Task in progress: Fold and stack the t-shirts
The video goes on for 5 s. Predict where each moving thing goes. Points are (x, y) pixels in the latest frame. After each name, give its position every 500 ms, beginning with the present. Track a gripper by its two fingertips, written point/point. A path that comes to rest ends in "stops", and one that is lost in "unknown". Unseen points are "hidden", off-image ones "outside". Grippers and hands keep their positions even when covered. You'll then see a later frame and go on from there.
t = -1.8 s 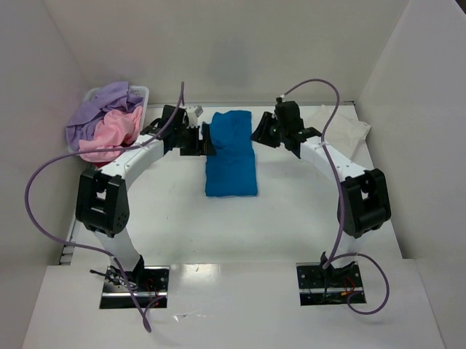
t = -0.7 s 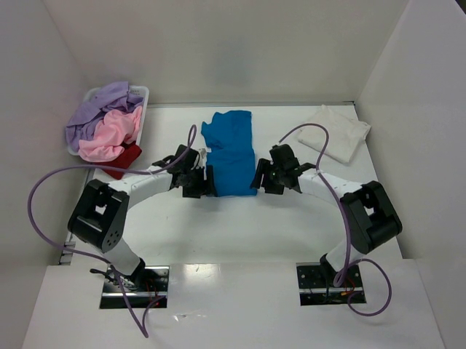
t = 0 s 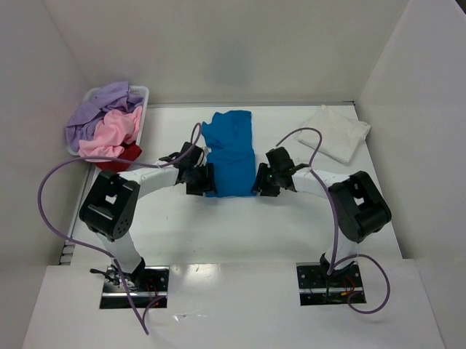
blue t-shirt: (230, 153) (230, 154) (230, 164) (228, 168) (225, 162) (224, 159) stops
robot's left gripper: (203, 194)/(217, 193) (209, 195)/(212, 194) (212, 201)/(212, 201) (208, 199)/(208, 199) (205, 156)/(205, 156) (203, 143)/(203, 143) (190, 141)/(205, 137) (206, 131)/(214, 131) (216, 149)/(218, 149) (212, 137)/(216, 137) (206, 138)/(212, 138)
robot's right gripper: (252, 191)/(261, 194) (254, 193)/(254, 193) (250, 200)/(250, 200) (256, 195)/(256, 195) (254, 154)/(254, 154) (248, 135)/(248, 135) (243, 138)/(251, 140) (249, 129)/(249, 129) (242, 145)/(242, 145) (239, 134)/(239, 134) (238, 132)/(238, 132)

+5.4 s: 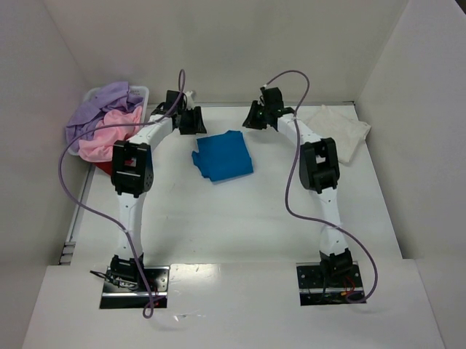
robot's left gripper: (197, 133)/(207, 132) (217, 129)/(223, 130) (217, 176)/(218, 176) (212, 183)/(213, 183) (214, 172)/(218, 171) (224, 175)/(227, 175) (222, 182)/(225, 181) (216, 172)/(232, 172) (189, 148)/(211, 146) (170, 155)/(193, 150) (160, 155)/(183, 149)
robot's right gripper: (243, 125)/(246, 126) (257, 129)/(257, 129) (242, 167)/(242, 167) (250, 169)/(250, 169) (254, 152)/(254, 152) (256, 163)/(256, 163) (258, 161)/(258, 161) (257, 142)/(267, 145) (255, 139)/(275, 145) (263, 136)/(282, 142) (263, 136)/(283, 142)

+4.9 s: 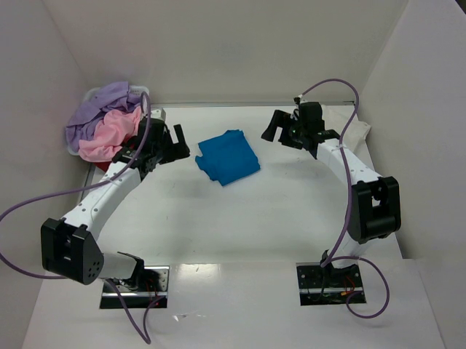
blue t-shirt: (229, 157) (229, 157) (229, 157) (229, 157) (229, 157) (229, 157) (229, 157) (229, 157) (228, 158) (240, 138) (267, 128)
robot's left gripper: (165, 156)/(188, 150) (161, 156)/(184, 150) (162, 157)/(185, 152) (172, 166)/(194, 162) (179, 170)/(200, 167) stops
robot's right gripper: (263, 136)/(283, 142) (263, 136)/(283, 141) (263, 136)/(283, 142) (256, 139)/(274, 144) (251, 137)/(269, 140) (247, 145)/(262, 146) (242, 147)/(255, 148) (239, 152)/(246, 152) (242, 154)/(242, 154) (255, 119)/(255, 119) (293, 116)/(293, 116)

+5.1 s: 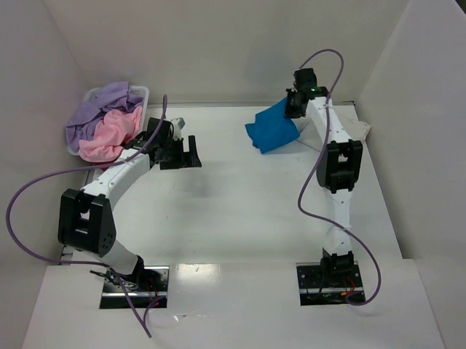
blue t-shirt: (274, 128) (311, 126) (338, 130) (340, 139) (346, 144) stops
robot's left gripper: (180, 167)/(201, 165) (183, 168)/(203, 166) (184, 168)/(204, 166) (185, 168)/(205, 166) (210, 151)/(227, 153) (260, 126)/(271, 133) (296, 127)/(306, 135) (266, 116)/(284, 126) (218, 74)/(244, 88) (192, 118)/(217, 127) (190, 118)/(215, 128)
robot's right gripper: (286, 117)/(286, 117) (324, 111)/(324, 111) (354, 121)/(354, 121) (348, 139)/(348, 139) (347, 138)/(369, 149) (345, 127)/(366, 141) (340, 127)/(360, 141) (323, 124)/(344, 134) (318, 132)/(339, 140) (323, 141)/(341, 149) (332, 145)/(336, 146)

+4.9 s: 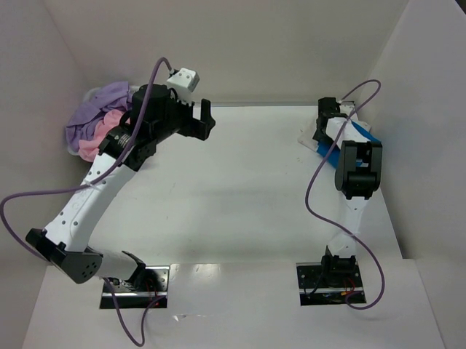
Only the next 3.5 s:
blue t-shirt: (347, 145) (349, 143) (349, 127) (343, 130) (337, 131) stops
robot's left gripper: (188, 112)/(214, 121) (191, 119)/(216, 129) (194, 119)/(218, 129) (193, 121)/(217, 131) (195, 121)/(219, 132) (196, 124)/(219, 135) stops
robot's right gripper: (324, 143)/(340, 149) (334, 141)/(338, 142) (337, 113)/(341, 115) (322, 125)/(327, 126) (302, 119)/(322, 126) (315, 111)/(322, 114) (311, 131)/(317, 133) (312, 108)/(334, 118)

